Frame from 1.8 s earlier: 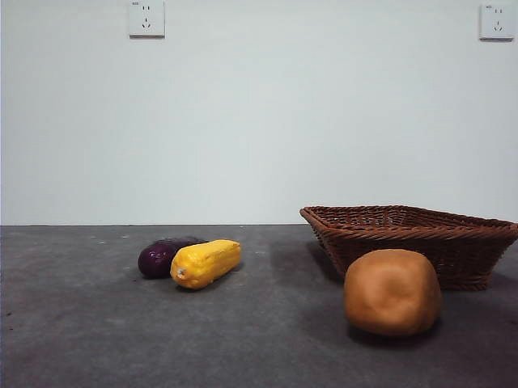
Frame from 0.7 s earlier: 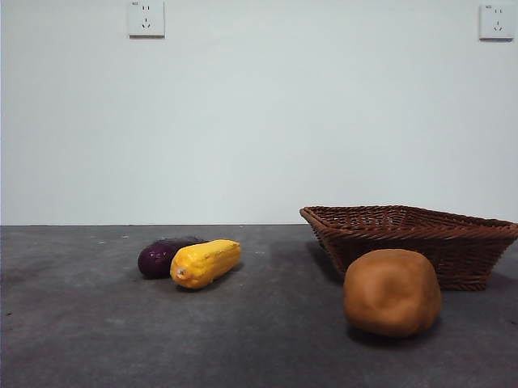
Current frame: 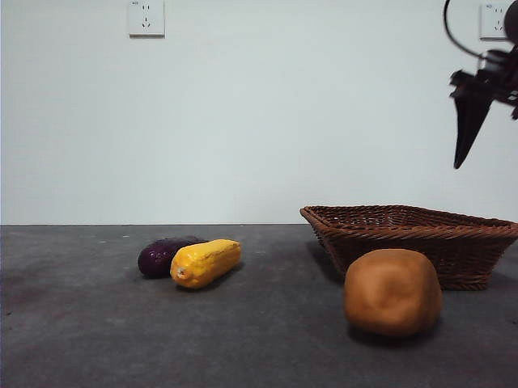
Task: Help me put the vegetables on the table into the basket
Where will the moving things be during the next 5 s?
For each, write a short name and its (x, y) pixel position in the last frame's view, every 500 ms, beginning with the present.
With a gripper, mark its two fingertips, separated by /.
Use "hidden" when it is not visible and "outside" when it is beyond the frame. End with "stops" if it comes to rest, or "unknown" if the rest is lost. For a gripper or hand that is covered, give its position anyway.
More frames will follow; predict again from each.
brown wicker basket: (411, 247) (411, 246) (409, 238) (431, 158) (445, 125) (455, 100) (447, 98) (416, 94) (390, 99) (434, 115) (486, 129)
yellow squash: (206, 264) (206, 264) (206, 264) (206, 264) (206, 264) (212, 256) (258, 177) (324, 49) hidden hidden (455, 141)
left gripper: outside outside (5, 213)/(16, 198) (132, 183)/(177, 160) (160, 228)/(219, 216) (187, 255)/(249, 254) (238, 188)/(279, 183) (308, 72)/(355, 41) (279, 101)/(351, 65) (220, 79)/(304, 23) (262, 143)/(354, 101)
right gripper: (456, 168)/(516, 182) (417, 220)/(472, 226) (445, 228)/(456, 225) (473, 139)/(484, 136) (499, 105)/(503, 101) (516, 79)/(516, 76) (505, 75)/(508, 72) (463, 71)/(474, 68) (439, 82)/(450, 79) (490, 94)/(497, 90) (516, 106)/(516, 103)

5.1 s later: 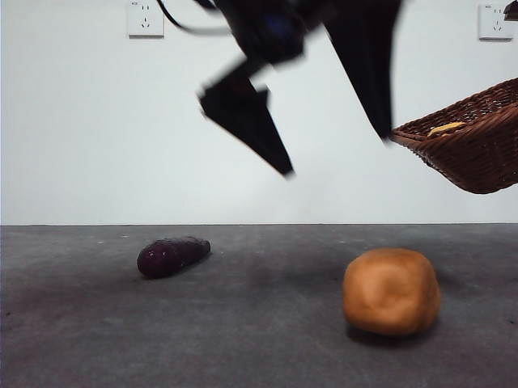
brown wicker basket: (500, 131) (502, 128) (501, 128) (488, 126) (414, 107) (390, 97) (422, 111) (436, 118) (437, 118) (437, 118) (415, 110)
brown potato: (392, 293) (392, 293) (402, 290) (366, 81) (387, 0) (387, 64) (422, 95) (435, 101) (435, 101) (435, 101) (411, 95)
purple eggplant: (173, 257) (173, 257) (173, 257) (173, 257) (173, 257) (173, 257) (173, 257) (173, 257) (178, 257) (197, 196) (245, 53)
left gripper: (290, 174)/(386, 139) (353, 283)/(470, 294) (367, 280)/(449, 295) (321, 83)/(412, 73) (352, 10)/(429, 0) (342, 56)/(429, 34) (191, 71)/(264, 57) (149, 202)/(214, 197) (156, 247)/(201, 250) (173, 198)/(206, 202) (228, 63)/(257, 54)
right gripper: (516, 109)/(516, 106) (516, 105)/(516, 102) (516, 105)/(516, 102) (516, 104)/(516, 100) (461, 89)/(473, 86) (438, 81)/(449, 78) (473, 90)/(485, 87) (489, 95)/(500, 92) (490, 95)/(501, 92) (490, 95)/(501, 92) (464, 88)/(476, 85)

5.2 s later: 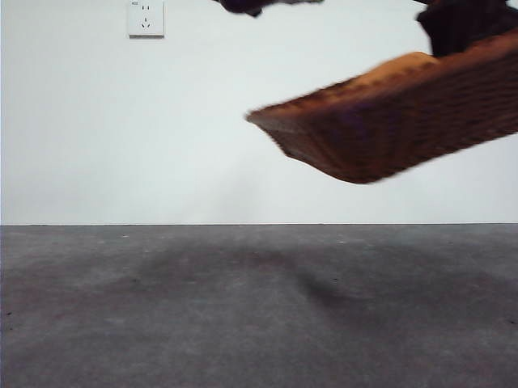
brown wicker basket: (401, 105) (346, 84) (379, 120) (403, 190) (409, 239) (411, 250) stops
yellow squash: hidden hidden (327, 149) (336, 190) (348, 230) (351, 238) stops
brown potato: (397, 92) (338, 65) (360, 110) (378, 190) (386, 237) (389, 247) stops
purple eggplant: (265, 0) (279, 31) hidden (364, 206) hidden hidden hidden hidden hidden hidden hidden
left gripper: (254, 15)/(279, 0) (256, 49)/(307, 35) outside outside outside outside outside outside outside outside outside
right gripper: (449, 83)/(461, 80) (393, 63)/(405, 60) (421, 96)/(432, 93) (438, 172)/(449, 169) (445, 227)/(456, 225) (428, 196)/(478, 215) outside outside outside outside (514, 38)/(516, 40)

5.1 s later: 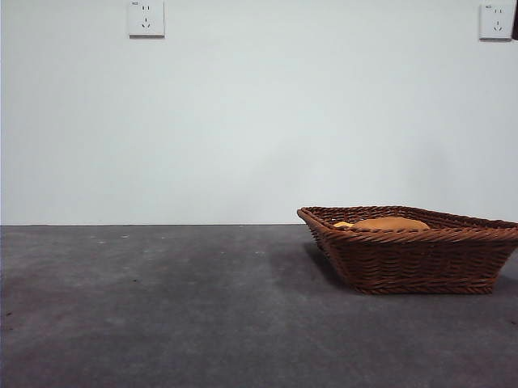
right gripper: (514, 38)/(516, 40) (483, 12)/(516, 15) (482, 10)/(516, 12) (482, 10)/(516, 12) (481, 12)/(516, 15) (481, 18)/(516, 20) outside outside outside outside outside

